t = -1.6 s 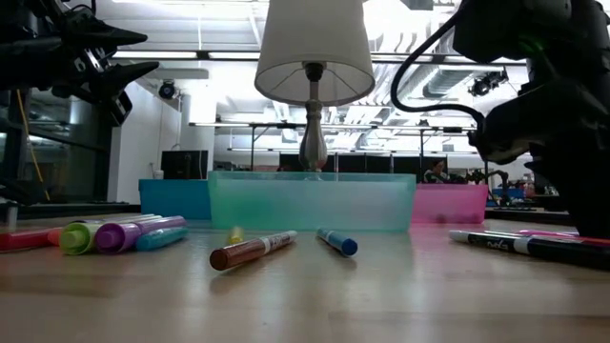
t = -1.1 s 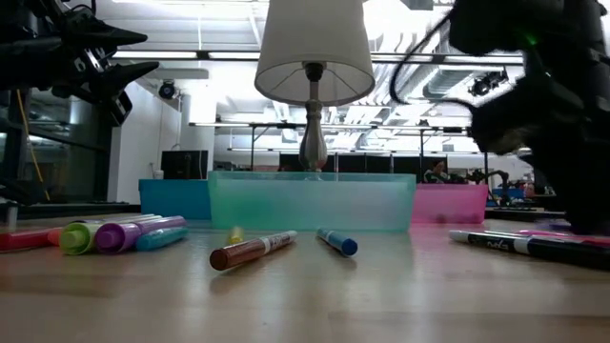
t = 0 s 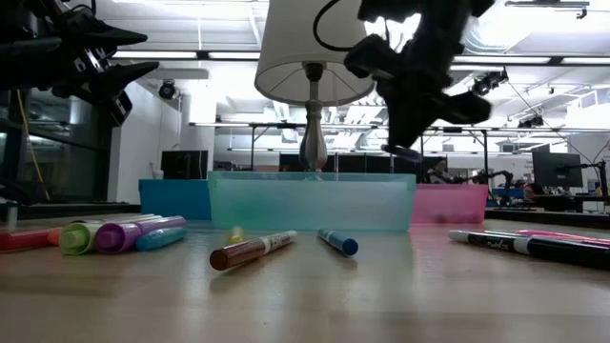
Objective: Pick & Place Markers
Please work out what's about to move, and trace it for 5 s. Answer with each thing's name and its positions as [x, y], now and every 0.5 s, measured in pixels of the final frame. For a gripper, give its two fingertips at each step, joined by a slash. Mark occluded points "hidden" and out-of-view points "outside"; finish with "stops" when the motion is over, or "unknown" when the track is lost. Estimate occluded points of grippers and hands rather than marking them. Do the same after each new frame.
purple marker: [401, 152] [387, 189] [374, 226] stops
robot's right gripper: [392, 152]/[396, 154] [374, 171]/[379, 173] [372, 170]/[380, 173] [374, 157]/[382, 161] [462, 157]/[475, 160] [513, 176]/[542, 177] [531, 209]/[558, 206] [524, 233]/[551, 231] [529, 240]/[554, 238] [529, 240]/[549, 239] [531, 244]/[552, 243]

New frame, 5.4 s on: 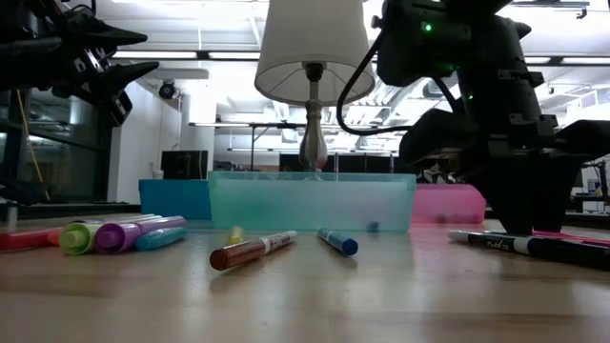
pink highlighter: [562, 238] [565, 238] [561, 231] [530, 207] [420, 160] [371, 152] [380, 191] [384, 216] [385, 221] stops
robot's right gripper: [539, 267]/[561, 265] [547, 267]/[555, 266] [539, 246]/[546, 246] [493, 206]/[499, 206] [398, 155]/[403, 158] [361, 147]/[365, 149] [365, 180]/[372, 182] [362, 177]/[378, 182] [366, 161]/[385, 169] [441, 164]/[465, 169] [534, 164]/[561, 163]

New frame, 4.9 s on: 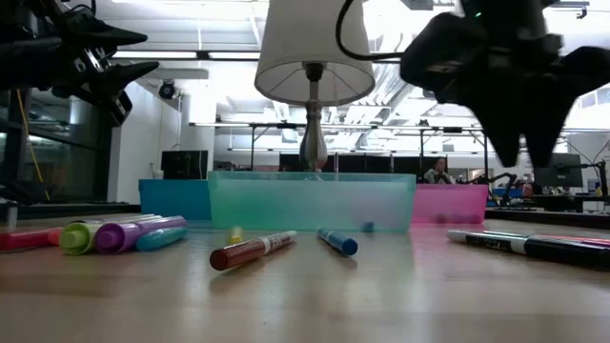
coral red highlighter: [581, 242] [581, 242] [581, 242] [581, 242] [581, 242] [581, 242] [587, 243] [589, 241] [569, 221] [472, 166] [377, 143]
robot's right gripper: [516, 164]/[542, 164] [567, 189]/[595, 188] [570, 229]/[600, 231] [585, 250]/outside [590, 270]/outside [594, 276]/outside [608, 276]/outside outside [554, 227]/[561, 227] [435, 163]/[440, 165] [366, 133]/[370, 136]

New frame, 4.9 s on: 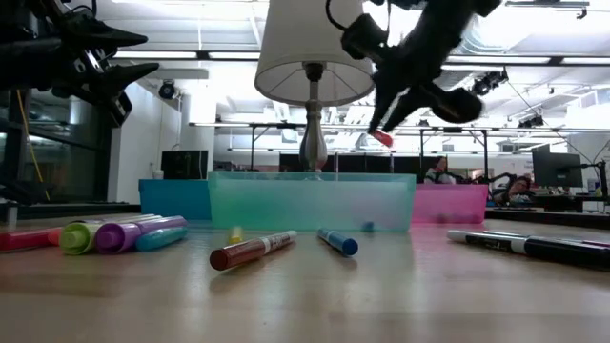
purple marker: [368, 226] [368, 226] [362, 226] [358, 226] stops
coral red highlighter: [380, 137] [364, 168] [372, 199] [375, 216] [374, 221] stops
robot's left gripper: [155, 62]/[144, 37] [155, 68]/[144, 44] [155, 71]/[144, 47] [155, 71]/[144, 47] [155, 71]/[144, 47] [155, 72]/[144, 48] [155, 71]/[144, 47] [156, 71]/[146, 47] [157, 73]/[148, 49] [156, 88]/[149, 65] [156, 88]/[149, 65]
robot's right gripper: [372, 134]/[375, 137] [355, 165]/[360, 167] [356, 176]/[363, 179] [349, 167]/[368, 175] [359, 138]/[379, 149] [395, 123]/[417, 138] [468, 110]/[490, 128] [575, 110]/[605, 124] outside [581, 226]/outside [553, 228]/[583, 236]

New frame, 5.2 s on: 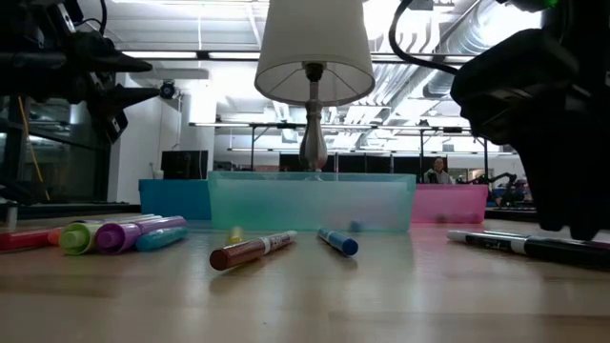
black Expo marker: [528, 248] [501, 248] [475, 248] [452, 249] [443, 248] [435, 248] [427, 248] [420, 248] [425, 248] stops
green Expo marker: [543, 244] [552, 245] [561, 245] [567, 246] [562, 246] [558, 247] [557, 247] [563, 246] stops
magenta Expo marker: [560, 243] [576, 243] [592, 244] [598, 239] [565, 215] [532, 191] [465, 148] [346, 76] [314, 53] stops
robot's left gripper: [157, 89]/[149, 66] [156, 91]/[149, 69] [156, 92]/[149, 69] [156, 92]/[149, 70] [156, 92]/[149, 69] [154, 90]/[146, 66] [156, 81]/[148, 57] [170, 60]/[162, 36] [212, 40]/[207, 18] [282, 25]/[278, 1] [312, 27]/[308, 3]
robot's right gripper: [556, 228]/[585, 236] [567, 252]/[597, 259] outside outside outside outside [441, 138]/[444, 141] [326, 69]/[327, 73] [310, 55]/[312, 59] stops

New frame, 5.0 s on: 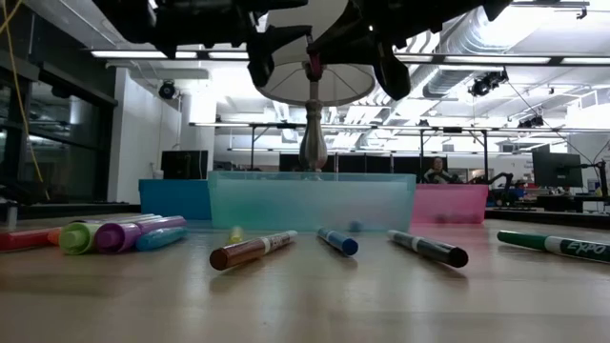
magenta Expo marker: [313, 51] [323, 58] [333, 65] [336, 39] [326, 39] [318, 46] [315, 46] [317, 50] [317, 52] [312, 60] [296, 86]
robot's left gripper: [312, 27]/[308, 3] [313, 32]/[310, 9] [313, 37]/[310, 14] [315, 30]/[313, 8] [315, 32]/[314, 11] [315, 33]/[314, 12] [315, 31]/[314, 10] [327, 38]/[327, 19] [326, 33]/[326, 29] [325, 37]/[325, 33] [296, 75]/[297, 72]
robot's right gripper: [309, 52]/[310, 56] [315, 66]/[317, 69] [329, 67]/[330, 70] [338, 39]/[339, 42] [321, 48]/[322, 51] [313, 47]/[314, 50] [312, 45]/[313, 48] [315, 54]/[316, 57] [315, 54]/[316, 57] [315, 39]/[320, 54] [348, 25]/[352, 42]

